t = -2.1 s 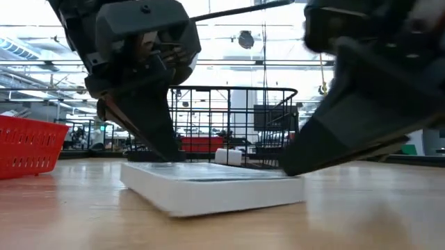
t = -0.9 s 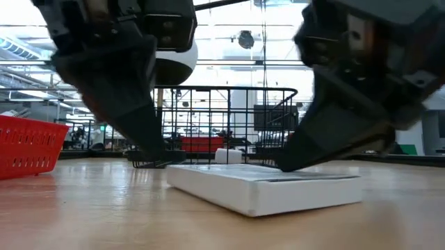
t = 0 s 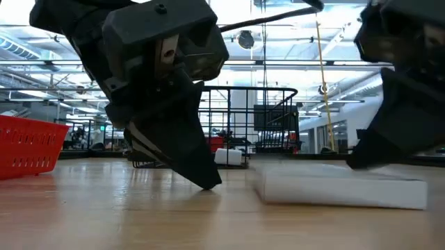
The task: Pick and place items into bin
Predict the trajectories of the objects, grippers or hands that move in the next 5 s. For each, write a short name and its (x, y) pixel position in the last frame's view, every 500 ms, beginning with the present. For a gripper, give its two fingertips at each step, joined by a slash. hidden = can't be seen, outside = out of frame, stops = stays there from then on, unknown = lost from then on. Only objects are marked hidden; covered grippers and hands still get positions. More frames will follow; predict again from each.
white SD card reader box: (332, 182) (298, 176) (284, 173) (289, 177) (318, 187) (356, 191) (365, 187) (361, 187) (343, 187) (325, 187) (306, 187)
left gripper: (209, 188)/(217, 183) (242, 176)/(249, 171) (248, 152)/(254, 148) (239, 143)/(245, 139) (245, 145)/(250, 141) (260, 145)/(265, 140) (289, 149)/(294, 144) (291, 153)/(297, 148) (287, 160)/(294, 155) (283, 167)/(290, 161) (275, 169)/(283, 163)
right gripper: (355, 168)/(349, 162) (350, 180)/(343, 173) (329, 166)/(323, 159) (308, 155)/(303, 149) (321, 172)/(314, 165) (361, 159)/(352, 151) (402, 153)/(396, 147) outside outside outside (392, 193)/(382, 183)

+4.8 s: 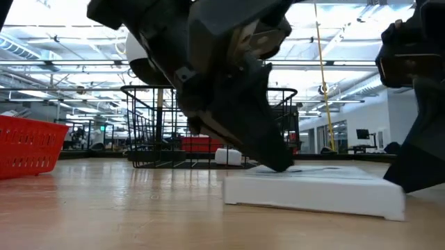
white SD card reader box: (314, 187) (280, 185) (237, 183) (233, 183) (261, 186) (297, 189) (283, 187) (268, 185) (223, 185) (184, 181) (168, 147)
left gripper: (281, 171)/(289, 165) (252, 167)/(260, 163) (204, 158)/(211, 155) (181, 156)/(188, 152) (191, 176)/(200, 173) (211, 179)/(218, 176) (237, 175)/(245, 171) (264, 171)/(272, 165) (199, 175)/(208, 170) (143, 178)/(152, 175) (143, 175)/(153, 172)
right gripper: (396, 192)/(386, 182) (388, 193)/(378, 184) (382, 194)/(372, 184) (349, 176)/(341, 167) (296, 144)/(291, 138) (306, 161)/(300, 153) (321, 172)/(314, 163) (336, 183)/(327, 172) (329, 190)/(320, 179) (315, 191)/(306, 180) (259, 127)/(253, 117)

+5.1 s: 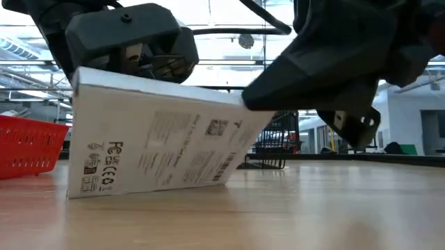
white SD card reader box: (163, 138) (191, 141) (328, 179) (356, 187) (356, 187) (356, 187) (356, 187) (356, 187) (356, 187) (354, 188) (349, 165)
left gripper: (143, 174)/(153, 171) (156, 169)/(165, 166) (215, 147)/(221, 142) (267, 96)/(272, 91) outside outside outside outside (245, 146)/(252, 141) (249, 182)/(258, 177) (244, 208)/(254, 203)
right gripper: (250, 108)/(244, 97) (245, 103)/(239, 94) (269, 146)/(265, 138) (367, 154)/(362, 147) (426, 172)/(422, 165) (439, 178)/(435, 171) (428, 172)/(423, 165) (394, 154)/(387, 147) (417, 170)/(411, 162) (407, 184)/(400, 175) (407, 136)/(398, 128)

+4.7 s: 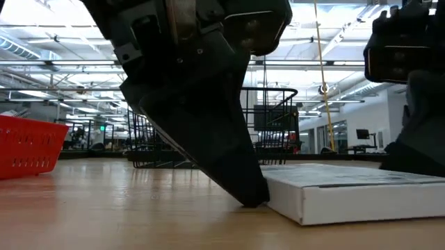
white SD card reader box: (353, 188) (347, 150) (346, 134) (339, 128) (326, 127) (330, 127) (330, 127) (330, 127) (323, 132) (292, 156) (261, 179)
left gripper: (252, 206)/(263, 201) (240, 210)/(249, 204) (267, 205)/(278, 198) (273, 201)/(286, 194) (282, 196)/(296, 188) (284, 194)/(298, 186) (261, 153)/(274, 145) (238, 112)/(250, 105) (220, 78)/(232, 72) outside outside
right gripper: (386, 186)/(378, 177) (421, 103)/(412, 95) (380, 117)/(372, 109) (362, 128)/(354, 119) (342, 126)/(335, 118) (345, 126)/(338, 118) (348, 128)/(341, 119) (352, 129)/(345, 121) (355, 135)/(348, 127) (358, 162)/(351, 153) (362, 189)/(354, 179)

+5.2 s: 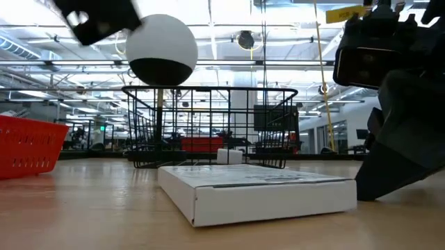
white SD card reader box: (249, 189) (251, 189) (255, 172) (251, 137) (252, 129) (257, 131) (258, 131) (270, 131) (293, 132) (302, 131) (310, 129)
left gripper: outside (154, 178)/(163, 174) (164, 203)/(177, 199) (165, 198)/(178, 192) (204, 190)/(217, 184) (230, 184)/(243, 176) (233, 178)/(247, 170) (240, 166)/(247, 167) (252, 149)/(249, 164) (259, 148)/(255, 163) (260, 147)/(256, 161)
right gripper: (363, 199)/(355, 189) (339, 194)/(331, 183) (323, 158)/(316, 149) (318, 94)/(311, 86) (296, 110)/(290, 101) (296, 118)/(288, 125) (310, 90)/(297, 123) (309, 72)/(295, 128) (287, 88)/(280, 140) (308, 90)/(295, 137) (324, 87)/(305, 138)

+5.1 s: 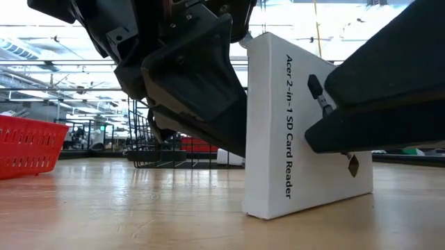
white SD card reader box: (311, 128) (311, 128) (311, 128) (311, 128) (332, 113) (365, 87) hidden hidden hidden hidden hidden
left gripper: (260, 147)/(256, 160) (259, 148)/(255, 162) (239, 119)/(241, 125) (219, 90)/(226, 87) (213, 77)/(223, 69) (216, 73)/(227, 64) (213, 67)/(223, 56) (212, 63)/(222, 51) (215, 60)/(227, 48) stops
right gripper: (327, 86)/(307, 138) (364, 43)/(364, 51) (358, 47)/(343, 54) (352, 52)/(321, 57) (365, 47)/(337, 50) (391, 37)/(377, 35) outside outside outside outside outside

